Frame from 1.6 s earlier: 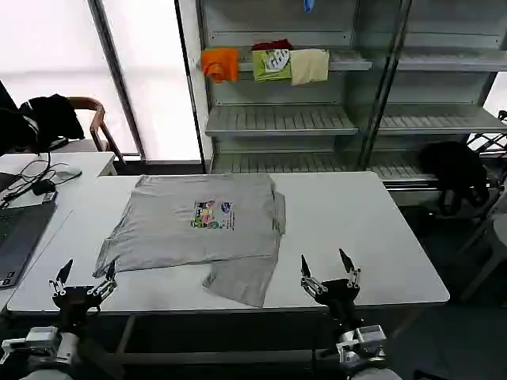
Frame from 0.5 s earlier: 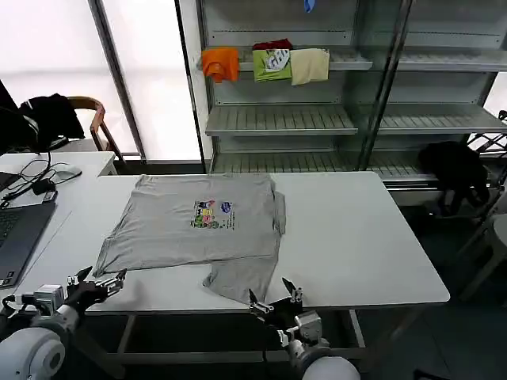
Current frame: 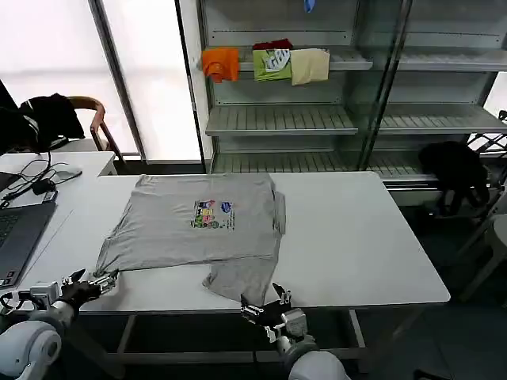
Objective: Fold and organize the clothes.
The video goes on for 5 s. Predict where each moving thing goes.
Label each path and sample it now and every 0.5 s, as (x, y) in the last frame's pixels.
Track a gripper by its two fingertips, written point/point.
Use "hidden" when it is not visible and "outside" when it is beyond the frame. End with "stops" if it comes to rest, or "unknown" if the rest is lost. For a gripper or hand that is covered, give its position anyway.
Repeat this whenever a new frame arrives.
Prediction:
grey printed polo shirt: (201, 229) (200, 229) (200, 228) (200, 226) (200, 218) (202, 211) (203, 207) stops
robot's left gripper: (92, 268)/(115, 267) (102, 271)/(103, 271) (106, 270)/(106, 270) (107, 254)/(107, 254) (111, 232)/(111, 232) (129, 206)/(129, 206) (133, 194)/(134, 194) (114, 197)/(141, 197) (117, 198)/(143, 200) (110, 209)/(137, 212) (110, 222)/(134, 222)
robot's right gripper: (247, 288)/(260, 283) (253, 287)/(254, 287) (257, 279)/(257, 279) (263, 260)/(263, 260) (267, 222)/(267, 222) (263, 202)/(263, 202) (264, 197)/(264, 197) (254, 210)/(276, 200) (262, 197)/(286, 188) (265, 215)/(289, 208) (257, 229)/(281, 221)

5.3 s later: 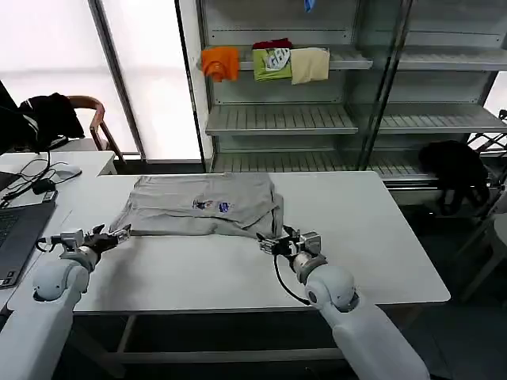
grey printed polo shirt: (201, 206) (201, 206) (202, 206) (203, 208) (207, 221) (209, 232) (206, 241) (203, 250) stops
robot's left gripper: (110, 223)/(126, 222) (116, 225)/(119, 224) (120, 225)/(120, 225) (114, 224)/(115, 224) (114, 234)/(114, 234) (104, 261)/(105, 261) (74, 282)/(108, 278) (72, 268)/(109, 265) (100, 218)/(132, 217) (114, 204)/(141, 204) (113, 206)/(139, 207)
robot's right gripper: (258, 230)/(275, 224) (263, 231)/(272, 228) (270, 229)/(270, 229) (278, 229)/(278, 229) (287, 238)/(287, 238) (287, 267)/(287, 267) (278, 291)/(304, 278) (294, 266)/(323, 255) (281, 205)/(305, 197) (263, 180)/(283, 173) (249, 187)/(268, 178)

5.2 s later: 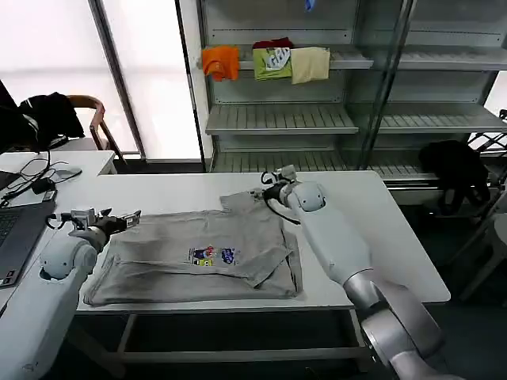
grey printed polo shirt: (202, 254) (202, 254) (202, 254) (203, 252) (204, 248) (204, 247) (202, 253) (201, 259) (201, 262) stops
robot's left gripper: (115, 208)/(140, 209) (117, 210)/(141, 211) (125, 220)/(126, 220) (129, 222)/(129, 222) (128, 210)/(128, 210) (121, 209)/(122, 209) (114, 221)/(114, 221) (112, 236)/(113, 236) (100, 249)/(129, 250) (92, 250)/(122, 255) (81, 237)/(114, 241)
robot's right gripper: (250, 191)/(268, 182) (249, 198)/(268, 189) (259, 200)/(260, 199) (261, 198)/(261, 198) (258, 185)/(258, 185) (258, 181)/(258, 181) (268, 207)/(268, 207) (274, 229)/(274, 229) (263, 254)/(285, 239) (281, 251)/(306, 241) (302, 232)/(331, 223)

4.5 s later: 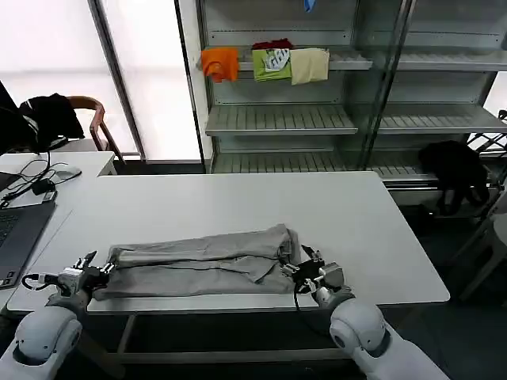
grey printed polo shirt: (202, 265) (202, 265) (202, 265) (202, 265) (202, 265) (202, 265) (202, 265) (201, 265) (178, 263) (149, 261) (151, 260)
robot's left gripper: (92, 250)/(122, 255) (81, 237)/(114, 241) (89, 255)/(120, 252) (114, 259)/(116, 258) (118, 263)/(124, 262) (103, 265)/(130, 259) (118, 265)/(118, 265) (121, 261)/(121, 261) (76, 238)/(76, 238) (34, 218)/(34, 218) (116, 217)/(117, 217)
robot's right gripper: (281, 251)/(306, 241) (302, 232)/(331, 223) (331, 224)/(360, 218) (350, 222)/(381, 217) (355, 221)/(386, 217) (353, 222)/(384, 218) (353, 221)/(383, 217) (351, 221)/(382, 217) stops

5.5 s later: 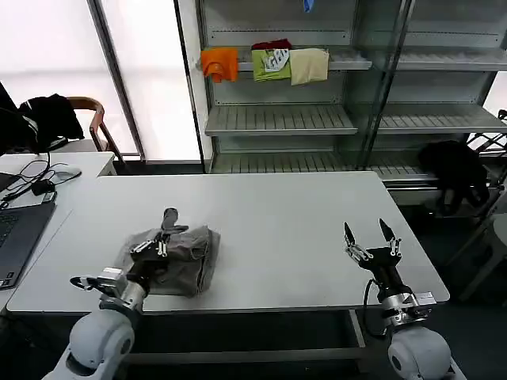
grey printed polo shirt: (167, 260) (167, 261) (169, 263) (169, 263) (169, 263) (169, 263) (169, 263) (169, 263) (89, 239) (66, 231) (119, 244)
robot's left gripper: (168, 227)/(170, 227) (179, 231)/(207, 237) (186, 226)/(215, 233) (134, 234)/(163, 238) (119, 250)/(146, 250) (123, 255)/(145, 253) (139, 256)/(139, 256) (140, 254)/(140, 254) (85, 233)/(85, 233) (38, 178)/(38, 178) (150, 234)/(151, 234)
robot's right gripper: (347, 219)/(377, 216) (345, 218)/(375, 215) (342, 218)/(373, 215) (342, 217)/(373, 213) (345, 218)/(375, 214) (343, 219)/(374, 215) (343, 220)/(373, 216) (340, 219)/(371, 215) (336, 217)/(366, 212) stops

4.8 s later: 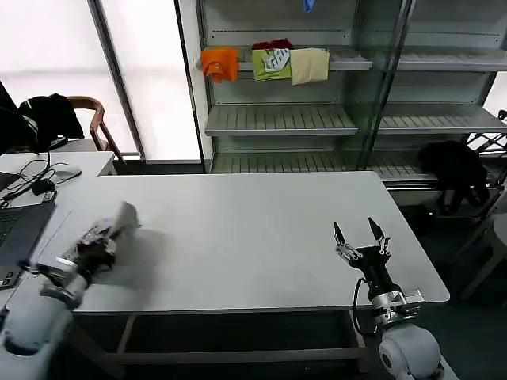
grey printed polo shirt: (103, 241) (143, 248) (166, 251) (166, 251) (166, 251) (166, 251) (166, 251) (176, 248) (206, 241) (230, 237) (230, 237)
robot's left gripper: (114, 222)/(114, 222) (165, 231)/(191, 239) (176, 208)/(205, 217) (140, 192)/(175, 201) (134, 200)/(169, 208) (134, 206)/(168, 214) (135, 207)/(169, 216) (136, 208)/(170, 216) (138, 209)/(172, 218) (138, 213)/(171, 221) (133, 229)/(166, 235)
robot's right gripper: (336, 219)/(366, 214) (330, 219)/(360, 215) (310, 220)/(338, 214) (250, 220)/(275, 214) (199, 245)/(225, 238) (194, 248)/(219, 244) (202, 248)/(209, 247) (208, 241)/(208, 241) (237, 221)/(260, 220) (287, 208)/(313, 204) (349, 224)/(382, 222)

